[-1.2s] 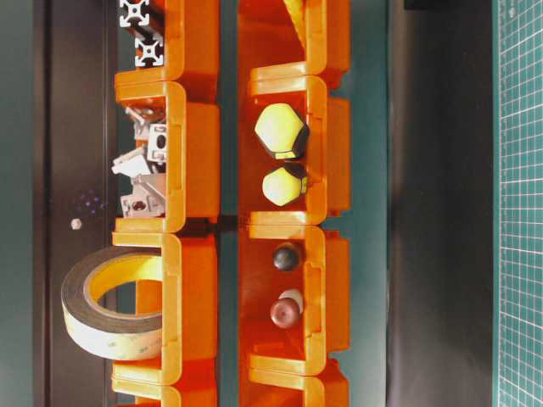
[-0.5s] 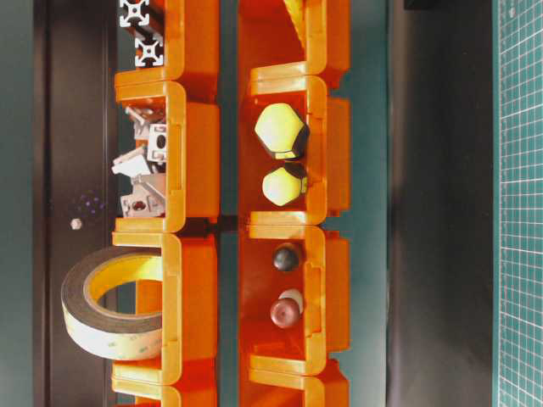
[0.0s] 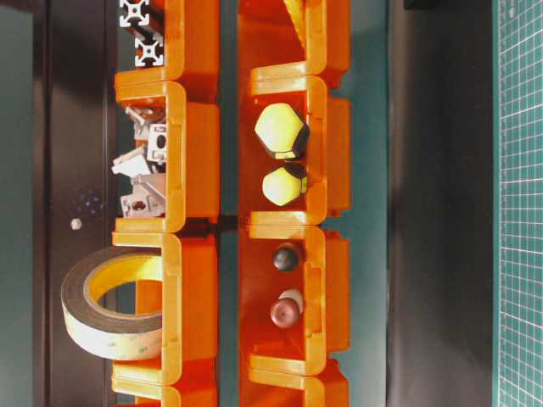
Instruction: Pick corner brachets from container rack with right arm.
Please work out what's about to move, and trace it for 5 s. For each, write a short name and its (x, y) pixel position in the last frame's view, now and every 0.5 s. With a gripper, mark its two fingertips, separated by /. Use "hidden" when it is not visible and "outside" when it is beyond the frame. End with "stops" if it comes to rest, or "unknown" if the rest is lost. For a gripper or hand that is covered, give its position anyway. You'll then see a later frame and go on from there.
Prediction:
silver corner bracket: (134, 164) (134, 164) (134, 164) (135, 164) (138, 167) (140, 169) (139, 168) hidden hidden (361, 131) (427, 175)
black two-finger gripper: outside outside outside (133, 148)/(117, 157) (158, 172)/(139, 173) (162, 179)/(143, 178) (141, 163)/(122, 166) (86, 125)/(67, 139) (31, 87)/(13, 112) (331, 97)/(275, 157) (491, 154)/(418, 206)

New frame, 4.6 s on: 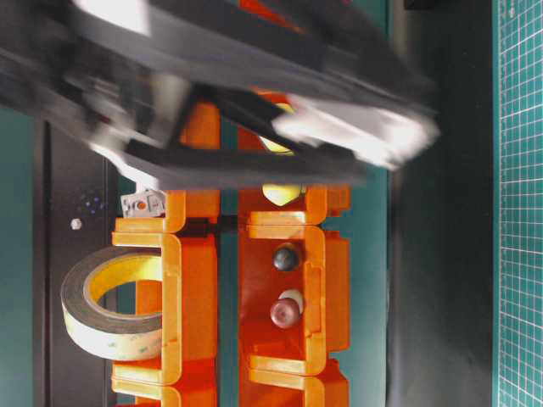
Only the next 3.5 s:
silver corner bracket: (361, 131) (449, 191) (504, 208) hidden hidden hidden hidden hidden
black two-finger gripper: (434, 103)/(365, 174) (510, 171)/(436, 217) (541, 191)/(485, 228) (541, 185)/(497, 227) (539, 165)/(472, 206) (411, 90)/(347, 127) (225, 0)/(187, 38) outside

